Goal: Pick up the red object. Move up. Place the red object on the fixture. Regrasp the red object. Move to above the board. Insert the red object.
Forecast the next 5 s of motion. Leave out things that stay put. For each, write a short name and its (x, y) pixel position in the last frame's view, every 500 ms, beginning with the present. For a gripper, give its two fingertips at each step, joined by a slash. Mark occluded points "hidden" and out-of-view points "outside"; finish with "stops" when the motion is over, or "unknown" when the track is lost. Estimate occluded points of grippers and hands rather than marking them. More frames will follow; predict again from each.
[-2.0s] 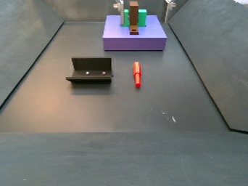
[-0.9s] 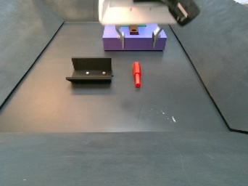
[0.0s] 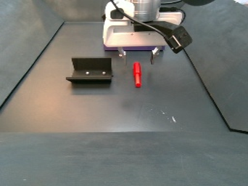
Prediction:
red peg: (137, 74) (137, 74) (137, 74) (138, 74) (141, 73) (140, 72) (140, 69) (137, 61) (135, 53) (124, 50) (112, 50)
gripper: (124, 63)/(150, 62) (125, 65)/(150, 65) (126, 68)/(151, 67) (126, 69)/(151, 68) (132, 68)/(143, 68) (132, 66)/(143, 66) (133, 67)/(144, 67) (134, 56)/(145, 55) (129, 48)/(141, 48) (117, 42)/(130, 42) (106, 39)/(118, 41)

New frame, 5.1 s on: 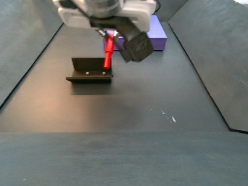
red peg: (109, 50) (99, 52) (94, 54) (90, 57) (85, 60) stops
gripper: (104, 39)/(116, 41) (93, 40)/(106, 41) (86, 43)/(98, 45) (80, 48)/(92, 50) (74, 49)/(96, 51) (68, 43)/(96, 45) (62, 39)/(91, 40) (59, 38)/(90, 39) (63, 37)/(93, 37) (68, 36)/(97, 37) (65, 35)/(94, 38)

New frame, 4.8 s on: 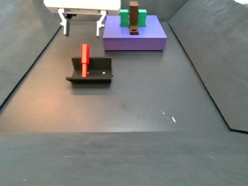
gripper: (67, 35)/(96, 36) (62, 36)/(92, 40) (66, 43)/(96, 47) (69, 49)/(98, 53) (71, 51)/(99, 55) (72, 52)/(99, 56) (72, 53)/(100, 57) (71, 55)/(99, 58) (77, 57)/(94, 58) (80, 57)/(93, 58) (81, 56)/(94, 57)

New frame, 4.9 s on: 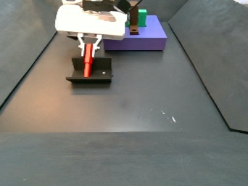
red peg: (88, 60) (87, 45) (85, 31) hidden hidden hidden hidden hidden hidden (129, 3) (130, 8)
gripper: (81, 56)/(94, 57) (83, 55)/(95, 56) (78, 26)/(92, 28) outside outside outside outside outside outside outside (123, 1)/(134, 1)

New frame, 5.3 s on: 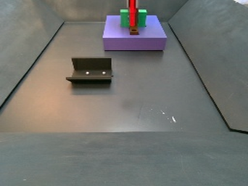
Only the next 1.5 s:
red peg: (133, 11) (134, 13) (135, 14) (136, 16)
gripper: (126, 5)/(136, 6) (126, 11)/(137, 12) (129, 12)/(140, 13) (129, 15)/(140, 16)

